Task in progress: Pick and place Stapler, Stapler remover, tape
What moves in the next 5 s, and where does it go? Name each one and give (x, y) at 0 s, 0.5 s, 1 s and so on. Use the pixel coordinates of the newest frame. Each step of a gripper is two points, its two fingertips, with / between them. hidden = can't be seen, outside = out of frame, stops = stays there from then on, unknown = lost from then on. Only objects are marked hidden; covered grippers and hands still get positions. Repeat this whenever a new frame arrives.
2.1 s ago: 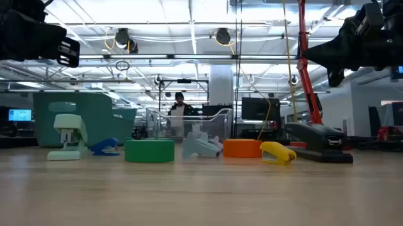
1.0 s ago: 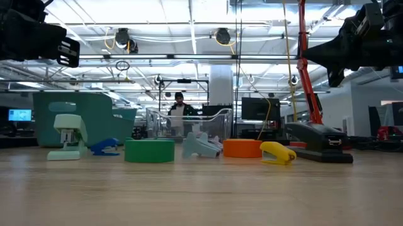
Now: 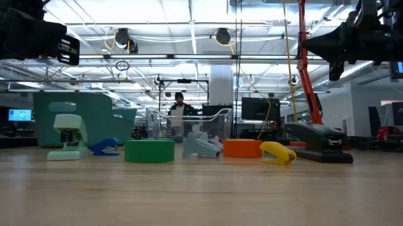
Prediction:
robot's left gripper: (63, 28)/(60, 27) (90, 25)/(88, 24) (90, 24)/(88, 23) (89, 19)/(87, 17) (90, 30)/(88, 28) (86, 27)/(84, 25) (86, 28)/(84, 26) (84, 29)/(82, 27) (83, 31)/(81, 29) stops
robot's right gripper: (301, 54)/(301, 54) (301, 49)/(301, 50) (301, 50)/(301, 50) (301, 53)/(301, 54) (297, 57)/(297, 57) (302, 65)/(303, 65) (328, 68)/(328, 68) (330, 69)/(330, 69) (340, 74)/(342, 75) (333, 76)/(355, 88) (296, 66)/(322, 89)

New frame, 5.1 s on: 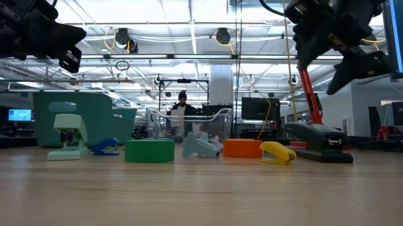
black stapler: (319, 143) (319, 143) (319, 143) (319, 143) (319, 143) (319, 143) (320, 143) (321, 143) (320, 141) (296, 111) (242, 53)
robot's left gripper: (83, 33)/(81, 31) (83, 33)/(81, 32) (83, 34)/(81, 32) (83, 34)/(81, 32) (83, 34)/(81, 32) (82, 34)/(80, 32) (82, 34)/(80, 32) (79, 32)/(76, 30) (78, 32)/(76, 30) (78, 31)/(76, 29) (78, 17)/(76, 15)
robot's right gripper: (302, 73)/(329, 93) (296, 96)/(326, 108) (295, 113)/(326, 121) (297, 143)/(329, 147) (298, 156)/(328, 157) (296, 156)/(324, 157) (295, 156)/(325, 157) (296, 156)/(326, 157) (307, 156)/(323, 157) (287, 119)/(302, 123) (223, 34)/(232, 49)

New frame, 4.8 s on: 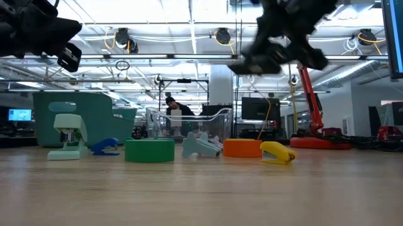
black stapler: (260, 60) (206, 38) (161, 22) (132, 14) (116, 10) (117, 12) (117, 10) stops
robot's left gripper: (79, 25)/(76, 23) (77, 10)/(75, 8) (78, 7)/(76, 4) (80, 9)/(78, 6) (89, 17)/(85, 10) (96, 16)/outside (107, 29)/outside (115, 29)/outside (121, 28)/outside (140, 22)/outside (137, 6)/outside
robot's right gripper: (246, 60)/(256, 71) (188, 23)/(194, 39) (136, 10)/(142, 28) (129, 5)/(134, 22) (107, 3)/(113, 21) (113, 8)/(119, 25) outside/(117, 15) (109, 3)/(114, 20) (109, 1)/(113, 18) (107, 0)/(112, 18) (105, 1)/(109, 16)

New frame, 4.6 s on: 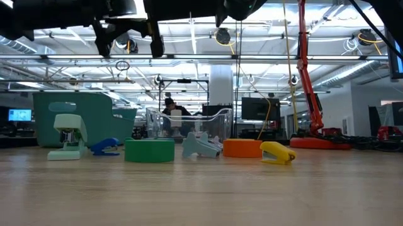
black stapler: (116, 6) (115, 9) (114, 11) (113, 23) (109, 48) (106, 73) (107, 81) (108, 88) (107, 98) (106, 108) (105, 114)
robot's left gripper: (140, 19)/outside (137, 6)/outside (137, 7)/outside (126, 20)/(123, 7) (114, 50)/(116, 40) (115, 78)/(120, 71) (119, 88)/(125, 83) (113, 102)/(120, 98) (116, 120)/(123, 116) (116, 132)/(122, 128) (119, 135)/(125, 131)
robot's right gripper: outside/(111, 17) outside/(110, 17) outside/(110, 21) (109, 13)/(115, 32) (130, 28)/(137, 44) (181, 48)/(188, 57) (226, 62)/(232, 72) (230, 54)/(235, 66) stops

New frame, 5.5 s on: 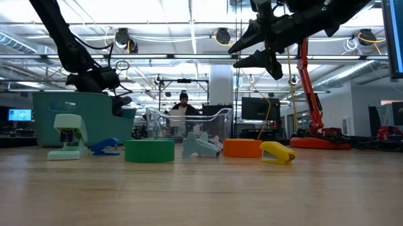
robot's left gripper: (119, 140)/(126, 136) (119, 141)/(128, 136) (119, 139)/(127, 134) (119, 139)/(127, 134) (119, 139)/(128, 134) (120, 135)/(131, 127) (109, 122)/(120, 118) (107, 126)/(118, 122) (103, 126)/(114, 125) (104, 126)/(115, 126) (100, 132)/(112, 131)
robot's right gripper: (230, 53)/(234, 65) (228, 48)/(232, 61) (228, 47)/(232, 60) stops

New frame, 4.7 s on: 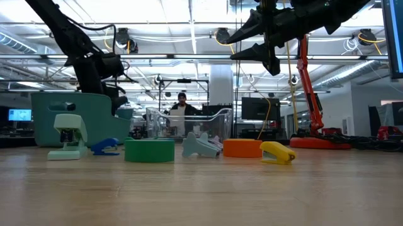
robot's left gripper: (102, 132)/(114, 131) (97, 131)/(110, 131) (105, 115)/(117, 114) (109, 68)/(119, 60) (105, 46)/(112, 30) (82, 43)/(93, 22) (65, 68)/(91, 54) (86, 85)/(114, 72) (107, 84)/(132, 72) (87, 114)/(118, 106) (61, 111)/(95, 107)

